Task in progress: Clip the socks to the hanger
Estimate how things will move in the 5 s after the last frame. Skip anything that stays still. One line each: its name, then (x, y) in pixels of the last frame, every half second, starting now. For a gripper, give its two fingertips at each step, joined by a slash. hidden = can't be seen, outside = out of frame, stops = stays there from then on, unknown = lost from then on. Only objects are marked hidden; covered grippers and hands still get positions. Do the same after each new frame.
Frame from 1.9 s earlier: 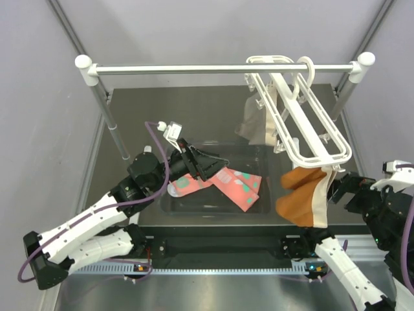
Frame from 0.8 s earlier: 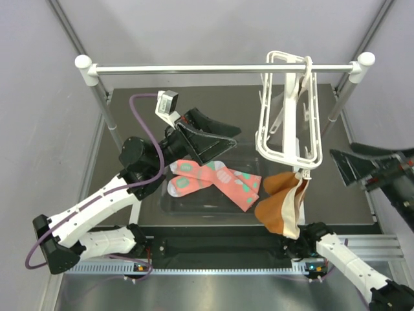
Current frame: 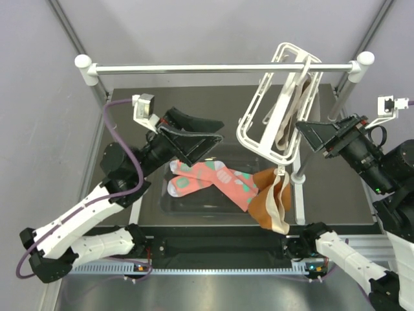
white clip hanger: (282, 104) (284, 96) (268, 90) (251, 103) (269, 111) (270, 112) (272, 112) (273, 111) (271, 109) (270, 106) (276, 112)
orange socks with cream cuffs: (269, 200) (246, 205) (246, 196) (239, 204) (288, 205) (280, 202) (288, 199) (289, 202) (282, 201) (277, 203) (291, 200)
grey socks with cream cuffs: (299, 111) (319, 92) (288, 91) (259, 101) (269, 111) (264, 113) (264, 113) (257, 116) (263, 109) (266, 104) (255, 112)
robot's left gripper: (223, 122)/(223, 135) (205, 122)/(209, 135) (198, 126)/(204, 138) (196, 133)/(205, 143) (184, 142)/(197, 149) (195, 161)/(211, 164) (212, 164)/(222, 174) (229, 149)/(234, 173) (244, 141)/(248, 170) (251, 140)/(254, 159) (270, 158)/(271, 165)
robot's right gripper: (296, 120)/(305, 120) (288, 118)/(290, 119) (273, 112)/(274, 113) (270, 121)/(278, 120) (305, 149)/(325, 147) (298, 166)/(322, 170) (313, 202)/(329, 182) (297, 215)/(297, 184) (290, 195)/(290, 170) (289, 188)/(291, 165) (294, 195)/(297, 170)

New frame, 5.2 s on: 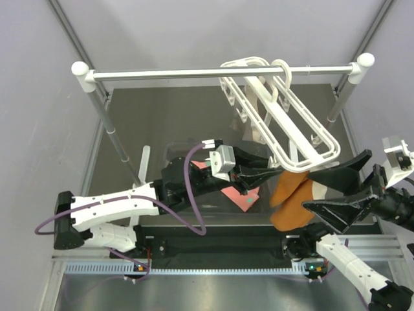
orange socks with cream cuffs: (297, 198) (312, 188) (308, 176) (316, 175) (321, 172) (318, 167) (310, 163) stops
grey socks with cream cuffs: (251, 115) (231, 116) (228, 117) (226, 117) (222, 121) (216, 126) (209, 129) (214, 127) stops
robot's left gripper: (280, 163)/(282, 169) (296, 157)/(299, 162) (304, 160)/(308, 165) (305, 160)/(310, 164) (307, 158)/(312, 162) (299, 157)/(315, 172) (223, 161)/(241, 176) (206, 169)/(223, 176) (241, 181)/(249, 187) (250, 187)/(255, 190) (244, 189)/(250, 196)
robot's right gripper: (301, 197)/(306, 172) (307, 180)/(319, 162) (306, 162)/(318, 153) (306, 155)/(314, 149) (301, 151)/(308, 146) (308, 146)/(308, 145) (309, 145)/(309, 145) (311, 146)/(312, 146) stops

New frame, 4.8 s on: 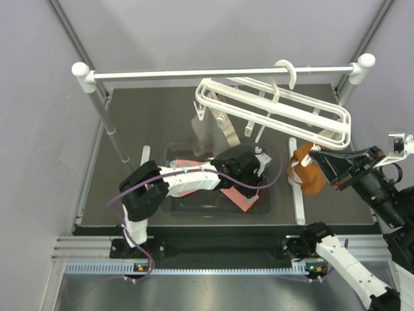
pink sock with green dots: (220, 181) (220, 181) (220, 181) (222, 180) (221, 179) (220, 178) (222, 177) (224, 175) (224, 174) (231, 180) (234, 218)
grey socks with cream cuffs: (213, 127) (212, 128) (214, 127) (212, 128) (215, 128) (212, 128) (214, 127) (212, 128) (212, 127) (198, 129) (217, 125)
robot's left gripper: (248, 188)/(254, 194) (246, 186)/(248, 196) (246, 187)/(247, 201) (249, 189)/(249, 192) (241, 190)/(242, 192) (242, 186)/(242, 187) (245, 183)/(247, 184) (247, 180)/(250, 183) (252, 179)/(252, 179) (246, 179)/(246, 179) (240, 222)/(240, 222)

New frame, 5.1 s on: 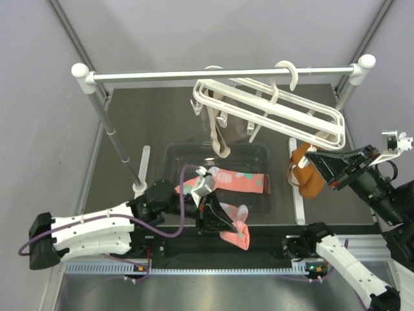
white clip hanger: (269, 111) (268, 111) (267, 111) (264, 110) (263, 109) (262, 109) (262, 108) (270, 108) (280, 109) (289, 108) (291, 108)
pink sock with green dots: (234, 226) (253, 203) (275, 181) (282, 179) (286, 181) (288, 182) (289, 183) (291, 184) (295, 186) (297, 187) (298, 182)
orange socks with cream cuffs: (309, 167) (307, 167) (307, 168) (305, 168) (302, 167) (301, 167) (301, 167) (307, 175) (316, 187) (324, 193) (330, 180)
grey socks with cream cuffs: (221, 124) (213, 125) (218, 123) (207, 128) (208, 126) (201, 126) (205, 124) (216, 118) (231, 111) (240, 106) (236, 112)
robot's left gripper: (237, 228)/(237, 228) (263, 181)/(263, 181) (276, 170)/(276, 170) (281, 168)/(281, 168) (287, 169)/(287, 169) (290, 172)/(290, 172) (292, 171)/(292, 171) (295, 169)/(295, 169) (300, 159)/(307, 167) (298, 163)/(306, 171) (293, 164)/(302, 173)
robot's right gripper: (308, 148)/(308, 148) (307, 149)/(307, 149) (306, 149)/(306, 149) (302, 150)/(303, 149) (300, 149)/(301, 149) (299, 149)/(300, 149) (299, 149)/(299, 149) (295, 156)/(305, 149) (310, 169)/(329, 160) (302, 183)/(316, 174) (315, 165)/(315, 165)

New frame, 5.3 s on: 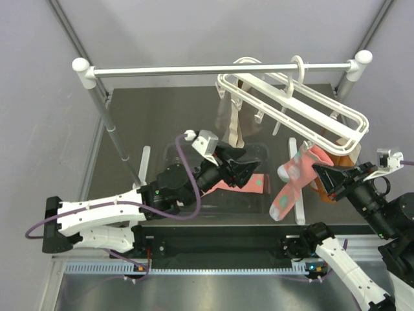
white clip hanger: (292, 108) (289, 109) (292, 109) (293, 110) (275, 109) (250, 105) (240, 104) (243, 105) (246, 106) (249, 107) (251, 106)
pink sock with green dots: (299, 179) (300, 178) (302, 179) (303, 179) (291, 175) (277, 166) (274, 161) (279, 161) (284, 162) (288, 162) (285, 165)
orange socks with cream cuffs: (334, 172) (329, 171) (334, 171) (330, 176) (318, 182) (306, 173) (298, 160) (292, 151) (287, 141) (282, 132) (289, 130)
grey socks with cream cuffs: (233, 117) (231, 117) (234, 116) (235, 115) (232, 112) (196, 118) (173, 126) (175, 131) (177, 136) (179, 141) (176, 143)
robot's left gripper: (246, 150)/(260, 161) (243, 133)/(263, 147) (249, 120)/(266, 131) (257, 121)/(260, 123) (236, 124)/(239, 126) (218, 133)/(221, 135) (220, 140)/(222, 143) (225, 146)/(228, 149) (232, 150)/(234, 153) (236, 150)/(238, 153) (239, 148)/(242, 150)
robot's right gripper: (315, 161)/(315, 161) (316, 161)/(316, 161) (317, 163)/(317, 163) (317, 163)/(317, 163) (305, 157)/(305, 157) (287, 142)/(287, 142) (285, 142)/(289, 141) (301, 175)/(315, 161) (282, 182)/(284, 165) (274, 159)/(277, 147) (229, 172)/(236, 161)

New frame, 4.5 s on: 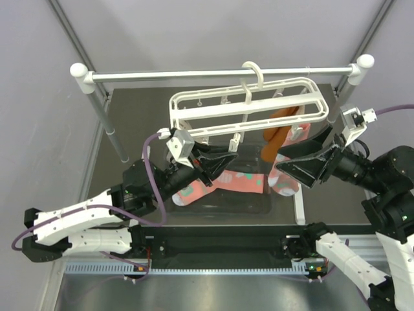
white clip hanger: (248, 108) (251, 106) (248, 104) (245, 103) (249, 103) (251, 104) (254, 104) stops
orange socks with cream cuffs: (281, 132) (289, 130) (288, 128) (286, 126) (292, 127) (298, 128) (301, 129) (303, 130) (302, 131) (300, 133) (296, 137)
grey socks with cream cuffs: (179, 141) (176, 142) (174, 142) (171, 141) (175, 139) (179, 137) (181, 138) (182, 139) (183, 139) (181, 136) (181, 133)
robot's left gripper: (235, 150)/(237, 153) (239, 148)/(242, 150) (236, 148)/(239, 150) (235, 146)/(238, 149) (235, 147)/(237, 149) (220, 144)/(234, 158) (230, 144)/(244, 159) (242, 146)/(245, 148) stops
robot's right gripper: (275, 160)/(277, 148) (235, 168)/(241, 158) (234, 152)/(246, 142) (227, 136)/(238, 129) (232, 132)/(236, 129) (237, 130)/(241, 128) (240, 131)/(243, 130) (238, 133)/(242, 130) (235, 139)/(244, 134) (234, 140)/(241, 135) (237, 131)/(240, 129)

